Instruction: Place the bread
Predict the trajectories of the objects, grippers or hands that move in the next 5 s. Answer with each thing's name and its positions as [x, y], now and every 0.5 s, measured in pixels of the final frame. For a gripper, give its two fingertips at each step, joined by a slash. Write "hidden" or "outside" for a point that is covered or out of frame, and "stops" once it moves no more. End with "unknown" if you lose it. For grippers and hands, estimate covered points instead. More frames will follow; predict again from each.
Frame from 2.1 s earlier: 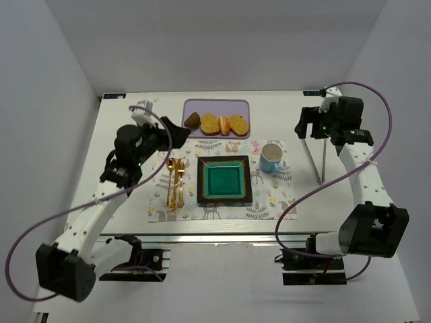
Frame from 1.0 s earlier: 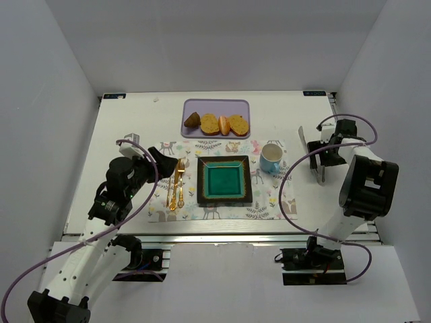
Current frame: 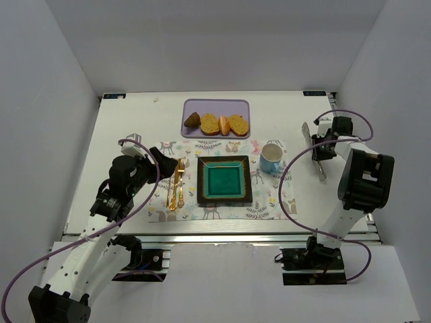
metal tongs: [315, 152] [298, 115] [253, 117] [239, 120] [239, 121] [239, 122] [240, 128] [241, 130] [240, 130] [238, 160] [238, 172]
small orange bread roll: [224, 125] [224, 125] [224, 125] [224, 125] [224, 125] [224, 125] [225, 125] [225, 122] [223, 121] [215, 156] [211, 168]
robot's right gripper: [314, 158]/[317, 158] [297, 121]/[305, 119] [255, 123]/[260, 120] [241, 127]/[248, 122] [239, 128]/[248, 123] [240, 130]/[249, 125] [240, 133]/[248, 128] [241, 139]/[247, 136] [242, 130]/[247, 127] [242, 172]/[245, 167] [240, 179]/[245, 170]

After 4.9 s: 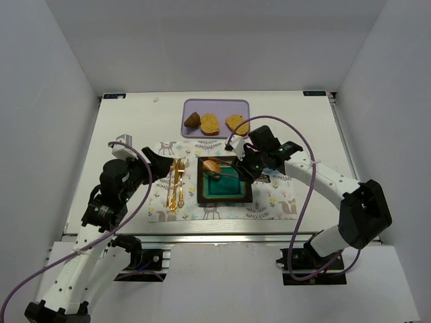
metal tongs: [238, 172] [237, 156] [236, 138] [236, 128] [234, 126] [237, 125] [242, 124] [254, 153] [254, 168] [253, 157] [254, 130]
yellow bread slice: [209, 124] [209, 124] [209, 124] [209, 124] [209, 124] [212, 122] [215, 120] [220, 146] [222, 164] [226, 164] [226, 164]
robot's right gripper: [240, 179]/[245, 170] [238, 177]/[243, 167] [237, 145]/[243, 140] [233, 130]/[239, 129] [232, 131]/[238, 129] [237, 130]/[240, 129] [243, 127]/[245, 126] [256, 158]/[258, 156] [255, 175]/[259, 173] [255, 163]/[260, 159] [255, 135]/[261, 131]

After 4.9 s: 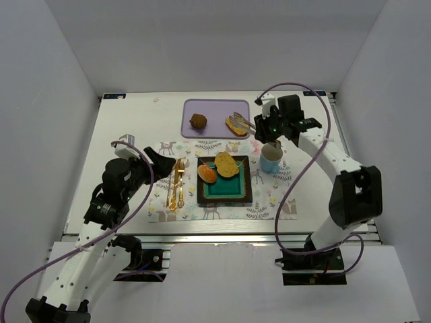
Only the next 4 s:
metal tongs: [255, 130] [253, 130] [251, 130] [249, 131] [252, 150] [254, 174] [252, 173] [295, 135] [308, 148]
yellow bread slice: [237, 125] [237, 125] [237, 124] [235, 124] [230, 141] [224, 163] [224, 170] stops
robot's right gripper: [256, 137]/[262, 133] [253, 136]/[259, 132] [251, 139]/[256, 134] [251, 136]/[254, 133] [253, 131]/[255, 128] [257, 178]/[258, 174] [255, 180]/[258, 172] [287, 133]/[290, 132] [307, 156]/[318, 156]

